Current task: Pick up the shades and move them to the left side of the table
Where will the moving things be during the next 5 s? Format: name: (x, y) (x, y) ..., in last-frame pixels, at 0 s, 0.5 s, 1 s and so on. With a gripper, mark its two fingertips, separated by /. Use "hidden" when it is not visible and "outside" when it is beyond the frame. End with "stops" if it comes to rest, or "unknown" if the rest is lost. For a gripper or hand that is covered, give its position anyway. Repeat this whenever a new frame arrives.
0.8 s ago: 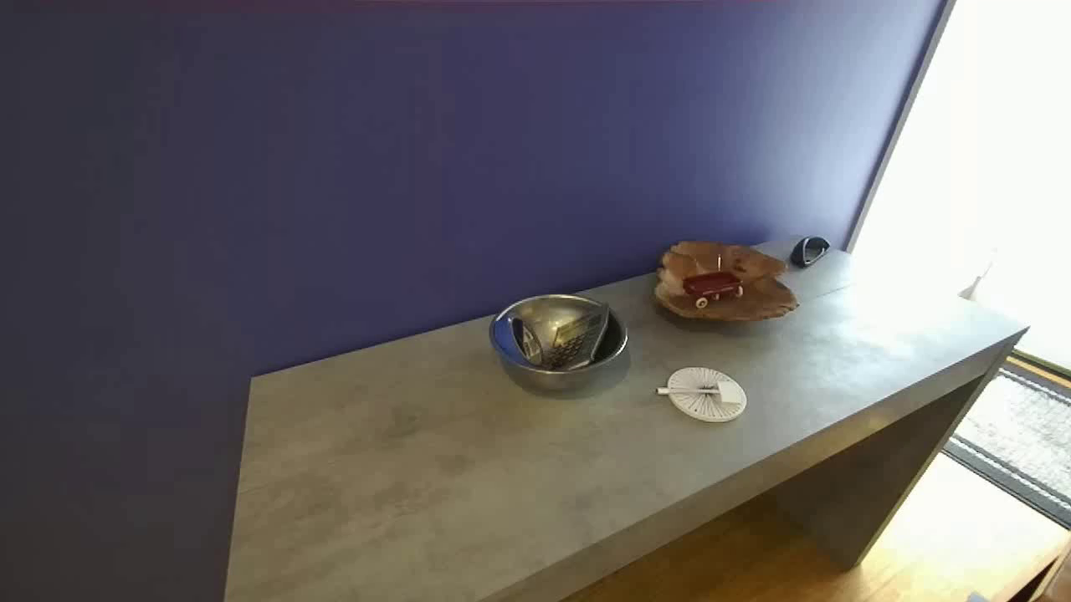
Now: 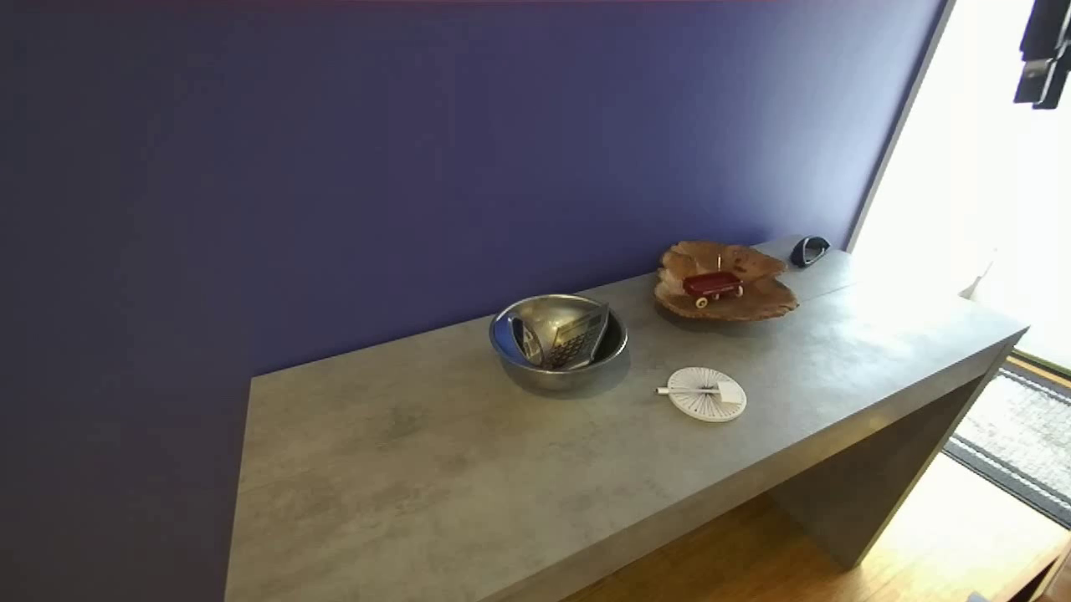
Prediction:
gripper: (1043, 109)/(1024, 104) (938, 204)/(895, 206) (926, 198)/(876, 198) (866, 238)/(812, 228) (853, 237)/(807, 218) (846, 237)/(802, 217) (822, 246)/(785, 224) (823, 243)/(788, 221) (804, 248)/(783, 235) (800, 246)/(794, 242) (820, 234)/(813, 231)

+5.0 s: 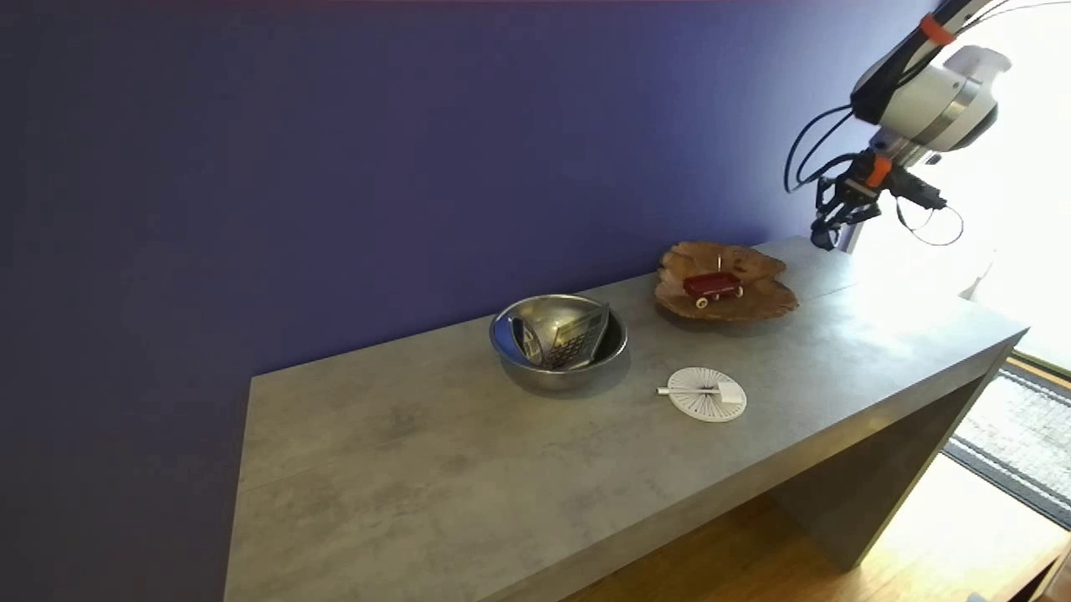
black sunglasses with blue lenses: (825, 236) (864, 205) (879, 199) (828, 196) (808, 199) (746, 243) (684, 297) (651, 339) (615, 389) (552, 456) (537, 481)
gripper: (820, 234)/(813, 231) (857, 205)/(851, 201) (870, 201)/(865, 196) (817, 198)/(814, 193) (804, 203)/(804, 198) (751, 231)/(749, 228) (673, 316)/(672, 317) (654, 329)/(655, 331) (629, 416)/(633, 426) (560, 466)/(563, 478) (539, 483)/(540, 496)

